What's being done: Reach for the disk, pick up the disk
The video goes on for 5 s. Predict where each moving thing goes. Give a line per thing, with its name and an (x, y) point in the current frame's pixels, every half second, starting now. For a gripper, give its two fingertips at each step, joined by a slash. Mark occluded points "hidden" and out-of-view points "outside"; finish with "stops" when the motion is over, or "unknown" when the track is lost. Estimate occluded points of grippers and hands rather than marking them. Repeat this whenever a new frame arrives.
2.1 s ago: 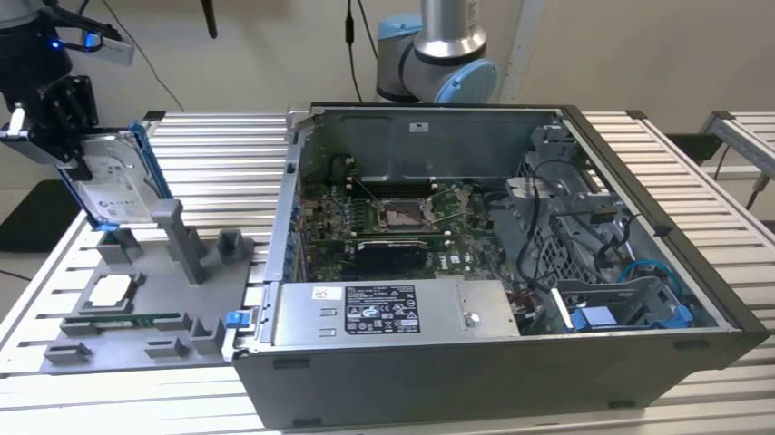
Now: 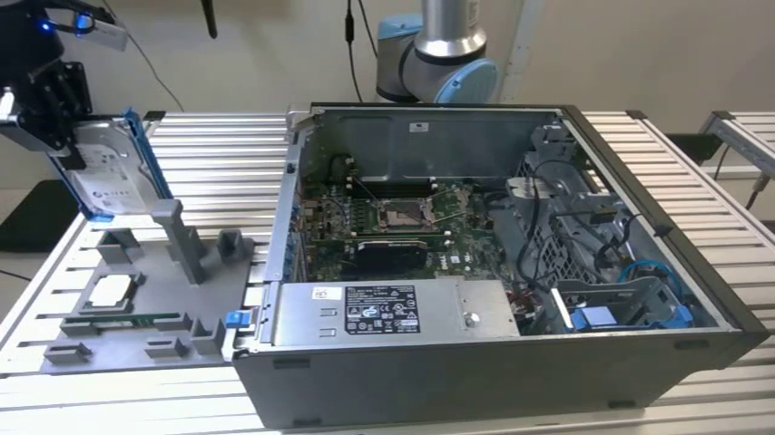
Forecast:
hard disk in blue caddy: (111, 168) (110, 166) (109, 164) (108, 162) (105, 157) (102, 152) (99, 147) (96, 141) (93, 136) (91, 130) (88, 125)
gripper: (87, 171)/(87, 171) (87, 169)/(87, 169) (86, 167)/(86, 167) (85, 166)/(85, 166) (83, 161)/(83, 161) (79, 154)/(79, 154) (75, 148)/(75, 148) (72, 143)/(72, 143) (70, 138)/(70, 138) (67, 133)/(67, 133) (63, 127)/(63, 127)

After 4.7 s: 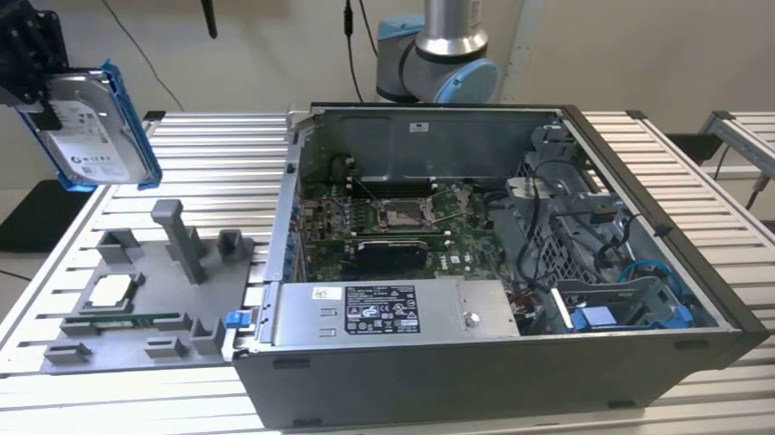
hard disk in blue caddy: (90, 128) (87, 123) (83, 119) (80, 115) (78, 112) (75, 108) (72, 103) (70, 99) (67, 94) (64, 89) (61, 82)
gripper: (66, 131)/(66, 131) (62, 125)/(62, 125) (59, 120)/(59, 120) (56, 117)/(56, 117) (54, 115)/(54, 115) (51, 112)/(51, 112) (48, 106)/(48, 106) (46, 102)/(46, 102) (43, 99)/(43, 99) (39, 91)/(39, 91) (33, 80)/(33, 80)

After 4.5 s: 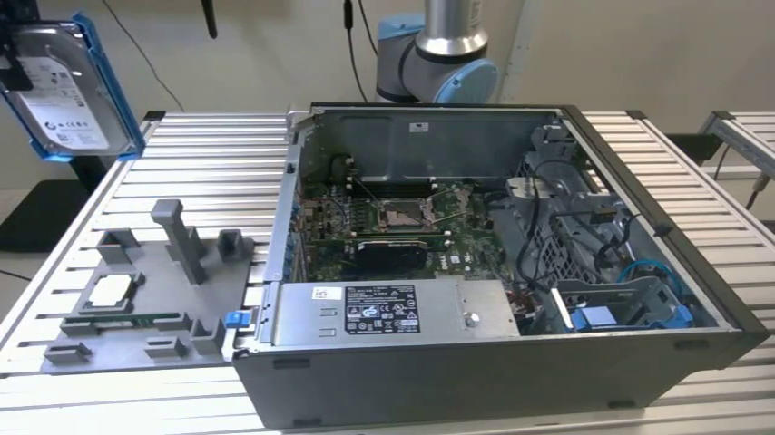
hard disk in blue caddy: (64, 89) (61, 82) (57, 75) (54, 68) (51, 63) (49, 59) (47, 54) (46, 51) (44, 49) stops
gripper: (39, 91)/(39, 91) (33, 80)/(33, 80) (27, 71)/(27, 71) (24, 65)/(24, 65) (21, 59)/(21, 59) (18, 54)/(18, 54) (16, 50)/(16, 50) (13, 46)/(13, 46) (11, 43)/(11, 43) stops

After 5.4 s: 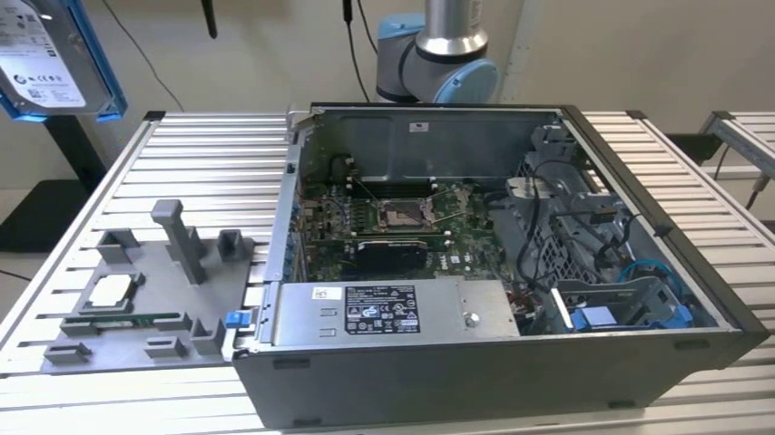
hard disk in blue caddy: (41, 42) (38, 35) (35, 30) (34, 27) (40, 27) (45, 27) (48, 27) (51, 27) (54, 27) stops
gripper: (7, 35)/(7, 35) (4, 30)/(4, 30) outside outside (3, 17)/(3, 17) (12, 17)/(12, 17) (17, 17)/(17, 17) (20, 17)/(20, 17) (23, 17)/(23, 17) (26, 17)/(26, 17) (30, 17)/(30, 17)

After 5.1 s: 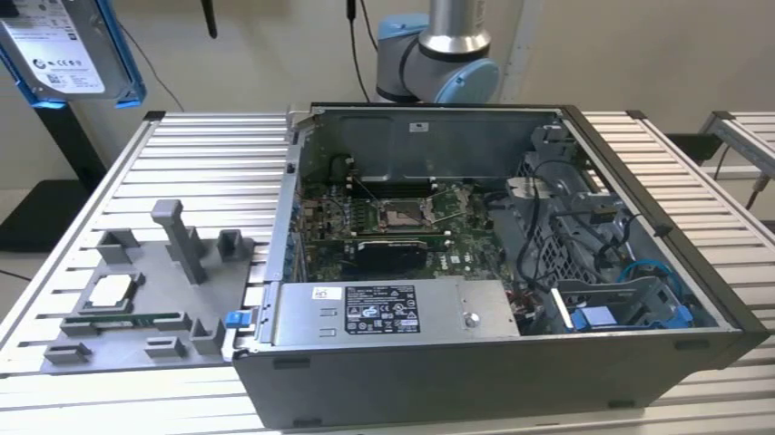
hard disk in blue caddy: (61, 27) (63, 27) (67, 27) (71, 27) (88, 27) (103, 27) (115, 27) (125, 27) (125, 27) (136, 27) (150, 27)
gripper: (31, 17)/(31, 17) (36, 17)/(36, 17) (38, 17)/(38, 17) (44, 17)/(44, 17) (61, 18)/(61, 18) (81, 18)/(81, 18) (99, 19)/(99, 19) (110, 19)/(110, 19) (111, 19)/(111, 19) (118, 19)/(118, 19) (138, 19)/(138, 19)

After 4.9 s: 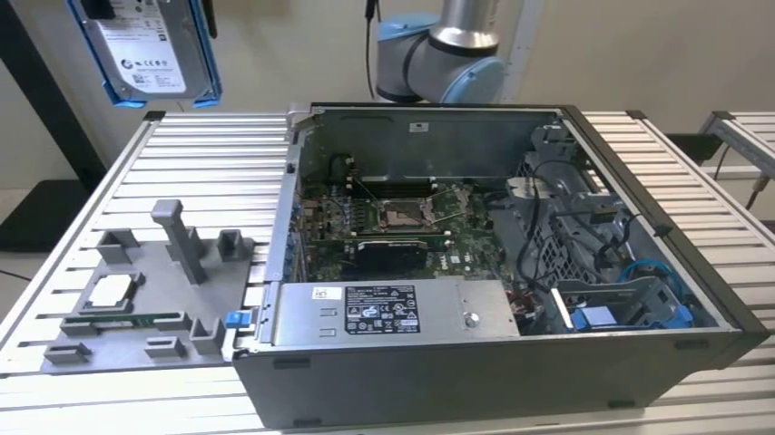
hard disk in blue caddy: (147, 27) (164, 27) (180, 27) (196, 27) (215, 27) (233, 27) (252, 27) (270, 27) (290, 27) (309, 27) (326, 27)
gripper: (133, 19)/(133, 19) (155, 20)/(155, 20) (173, 20)/(173, 20) (191, 21)/(191, 21) (215, 21)/(215, 21) (236, 22)/(236, 22) (256, 22)/(256, 22) (275, 22)/(275, 22) (296, 23)/(296, 23) (317, 23)/(317, 23) (335, 24)/(335, 24)

